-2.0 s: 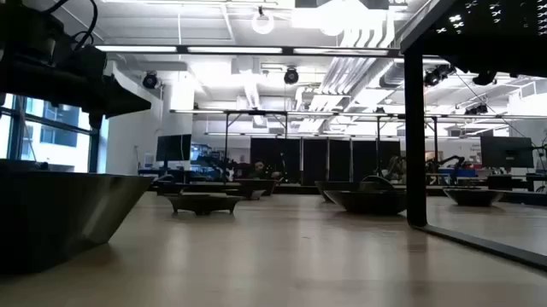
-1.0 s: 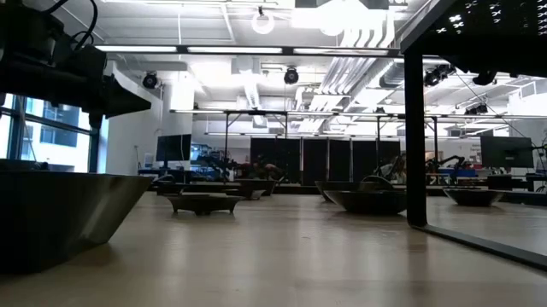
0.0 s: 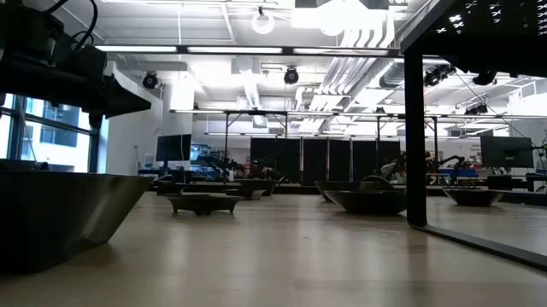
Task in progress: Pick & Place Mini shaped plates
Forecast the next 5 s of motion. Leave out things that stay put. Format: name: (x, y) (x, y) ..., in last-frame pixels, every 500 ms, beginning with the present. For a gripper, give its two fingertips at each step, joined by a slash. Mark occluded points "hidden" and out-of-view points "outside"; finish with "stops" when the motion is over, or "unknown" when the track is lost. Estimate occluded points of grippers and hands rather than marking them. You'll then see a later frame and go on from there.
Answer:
robot's right gripper: (431, 45)/(431, 46) (431, 45)/(431, 46) (423, 41)/(423, 42) (391, 80)/(391, 80) (455, 138)/(455, 138) (470, 173)/(473, 173) (468, 185)/(473, 185) (470, 188)/(476, 188) (467, 188)/(472, 188) stops

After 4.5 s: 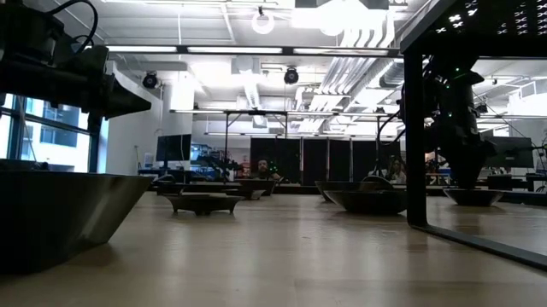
small black bowl: (473, 197) (474, 197) (475, 198) (474, 195) (473, 140) hidden hidden hidden hidden hidden hidden
robot's right gripper: (465, 188)/(469, 188) (465, 188)/(470, 189) (456, 188)/(461, 190) (464, 190)/(464, 190) (467, 146)/(468, 146) (508, 21)/(508, 21) outside outside outside outside outside

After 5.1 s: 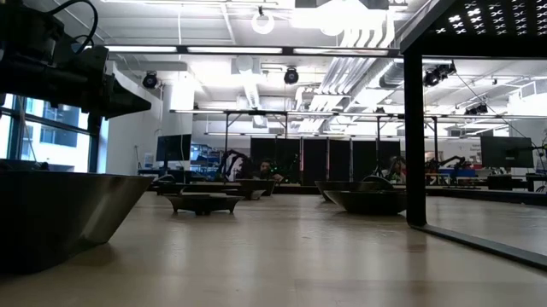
deep black mini dish: (341, 191) (341, 191) (341, 191) (341, 191) (341, 191) (342, 191) (345, 182) (353, 139) hidden hidden hidden
robot's left gripper: (150, 110)/(150, 110) (150, 110)/(150, 110) (151, 107)/(151, 107) (157, 119)/(157, 119) (167, 118)/(167, 118) (169, 131)/(169, 131) stops
robot's right gripper: outside outside outside (381, 30)/(381, 30) (353, 96)/(353, 96) (369, 167)/(377, 172) (366, 188)/(369, 189) (370, 148)/(370, 149) (440, 42)/(440, 42) outside outside

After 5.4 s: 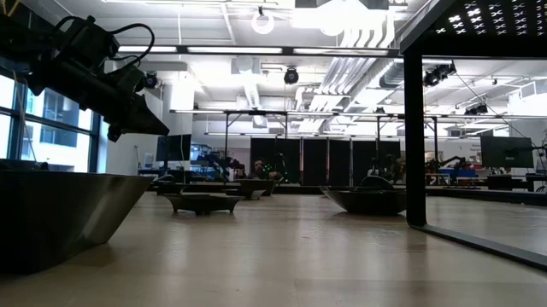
shallow black mini plate: (244, 194) (244, 194) (244, 194) (244, 194) (244, 194) (244, 194) (244, 195) (256, 175) (285, 129) (309, 96) (309, 95)
robot's left gripper: (168, 131)/(168, 131) (168, 132)/(168, 132) (168, 132)/(168, 131) (177, 117)/(177, 117) (191, 135)/(191, 134) (216, 165)/(222, 161) (223, 194)/(230, 189) (232, 189)/(233, 189) (276, 125)/(276, 125) (292, 103)/(292, 103) (293, 101)/(293, 101)
robot's right gripper: outside outside outside outside (479, 27)/(478, 27) (394, 46)/(394, 46) (384, 43)/(384, 44) (382, 42)/(383, 43) (357, 57)/(357, 58) (324, 84)/(330, 92) (322, 94)/(323, 96)

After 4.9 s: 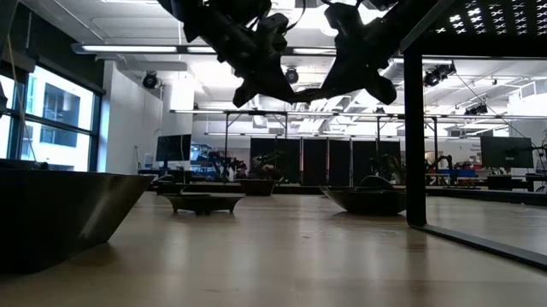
robot's left gripper: (293, 102)/(293, 102) (293, 101)/(295, 99) (277, 72)/(281, 65) (291, 66)/(291, 66) (281, 92)/(281, 92) (280, 92)/(280, 92) (264, 93)/(264, 93) (246, 113)/(246, 113) (246, 111)/(246, 111) (246, 112)/(246, 112) (245, 115)/(245, 115)
robot's right gripper: (321, 94)/(324, 97) (323, 92)/(324, 92) (351, 67)/(351, 67) outside outside outside outside (403, 33)/(403, 34) (371, 121)/(374, 124) (406, 158)/(423, 160) (399, 162)/(416, 163)

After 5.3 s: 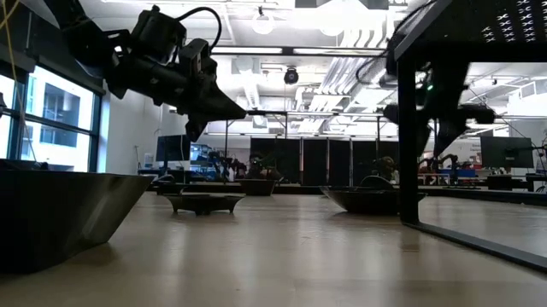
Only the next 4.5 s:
robot's right gripper: (419, 155)/(434, 154) (417, 165)/(417, 165) (408, 164)/(422, 170) (403, 186)/(421, 193) (400, 184)/(411, 189) (391, 175)/(407, 184) (401, 168)/(403, 169) (382, 87)/(382, 87) (380, 136)/(380, 136) (377, 124)/(377, 124)

